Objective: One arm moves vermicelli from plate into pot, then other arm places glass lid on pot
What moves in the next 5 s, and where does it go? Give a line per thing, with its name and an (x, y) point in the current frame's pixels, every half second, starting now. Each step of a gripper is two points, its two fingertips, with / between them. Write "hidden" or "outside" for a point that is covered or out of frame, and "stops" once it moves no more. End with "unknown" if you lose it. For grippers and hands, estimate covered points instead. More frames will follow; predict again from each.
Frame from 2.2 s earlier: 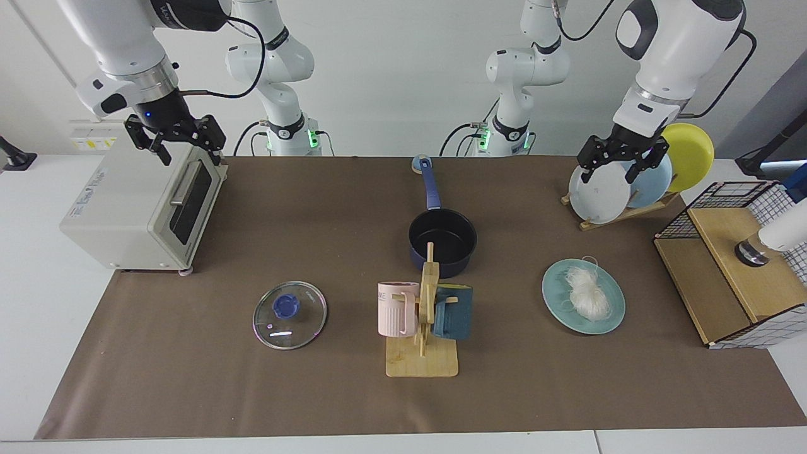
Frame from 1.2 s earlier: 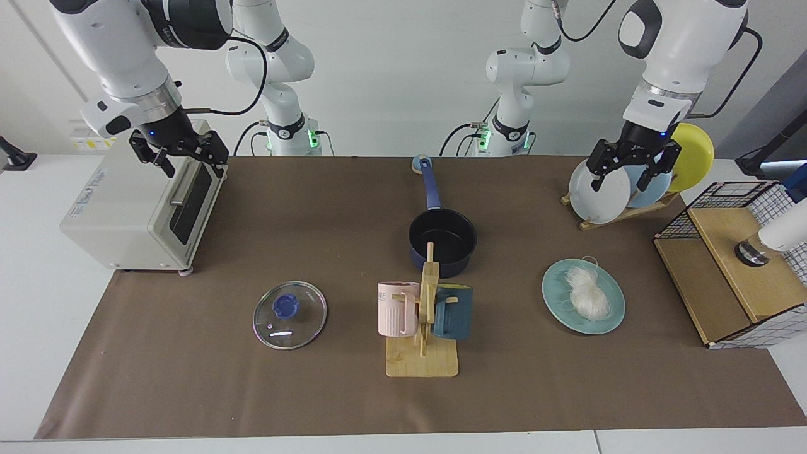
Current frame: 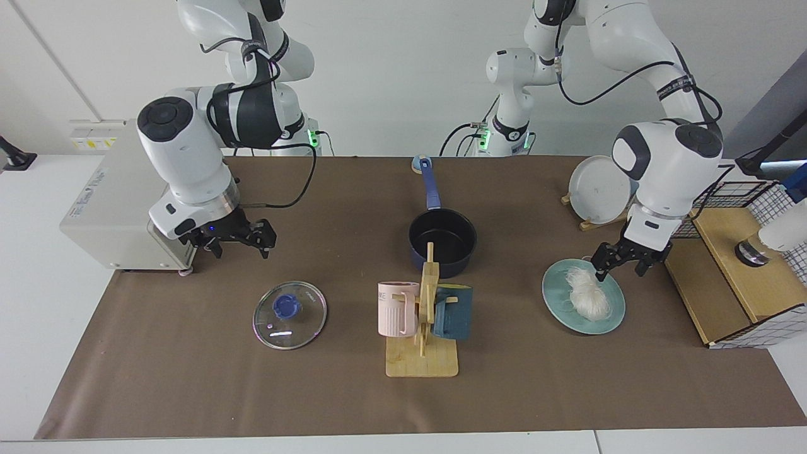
white vermicelli bundle: (588, 294) (588, 294) (587, 295) (586, 287) (572, 241) (511, 216) (472, 224) (455, 243) (449, 250) stops
glass lid with blue knob: (289, 315) (289, 315) (289, 315) (289, 315) (289, 315) (289, 315) (290, 315) (285, 308) (278, 277) (282, 233) (314, 206)
left gripper: (217, 256)/(266, 256) (235, 282)/(283, 282) (252, 302)/(296, 302) (265, 312)/(302, 311) (272, 311)/(304, 311) (274, 311)/(304, 311) (275, 311)/(303, 311) (271, 303)/(297, 303) (262, 270)/(289, 270) (265, 226)/(291, 226) (298, 197)/(323, 197)
right gripper: (598, 277)/(641, 274) (576, 304)/(613, 299) (570, 303)/(601, 296) (571, 289)/(592, 283) (555, 239)/(576, 233) (495, 210)/(519, 207) (458, 218)/(484, 215) (443, 237)/(470, 235) (437, 243)/(464, 244) (433, 245)/(466, 250) (471, 230)/(511, 233)

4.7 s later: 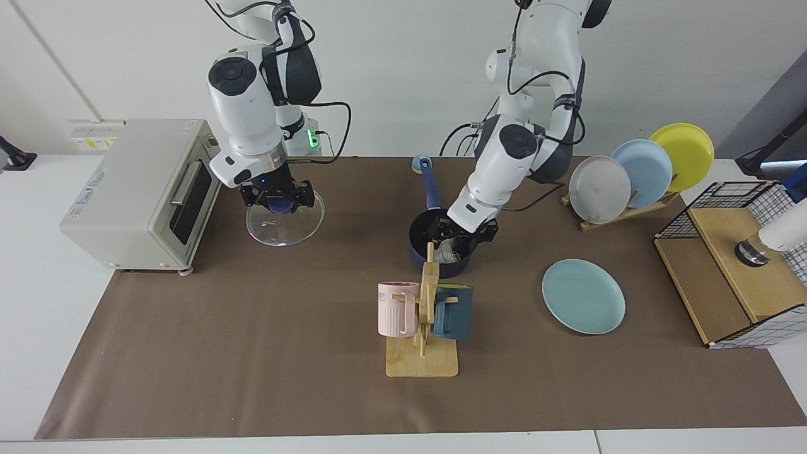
glass lid with blue knob: (285, 216) (333, 199) (385, 189) (428, 207) (441, 230) (444, 241) stops
left gripper: (269, 208)/(294, 208) (318, 190)/(343, 190) (373, 181)/(397, 181) (417, 200)/(441, 200) (430, 224)/(454, 224) (432, 235)/(456, 235) stops
right gripper: (431, 246)/(468, 253) (497, 220)/(540, 220) (571, 183)/(616, 185) (587, 181)/(632, 182) (587, 177)/(632, 177) stops

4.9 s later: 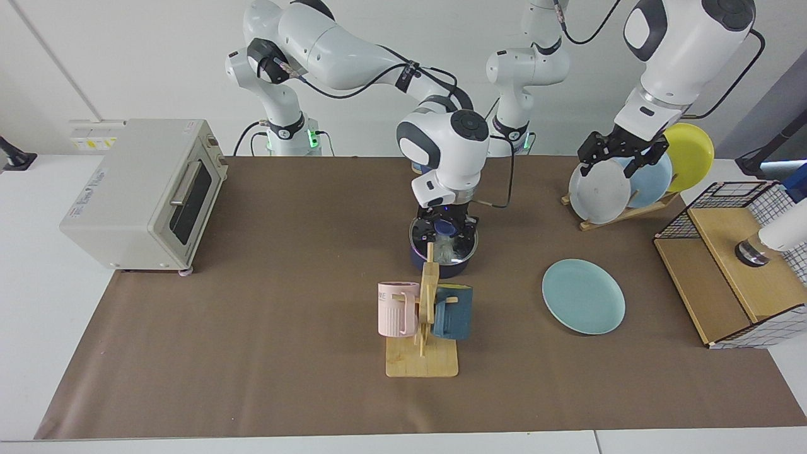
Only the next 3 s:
left gripper: (432, 232)/(456, 232) (431, 231)/(457, 232) (429, 231)/(459, 233) (424, 221)/(463, 228) (403, 200)/(446, 209) (309, 196)/(355, 203) (213, 186)/(262, 191)

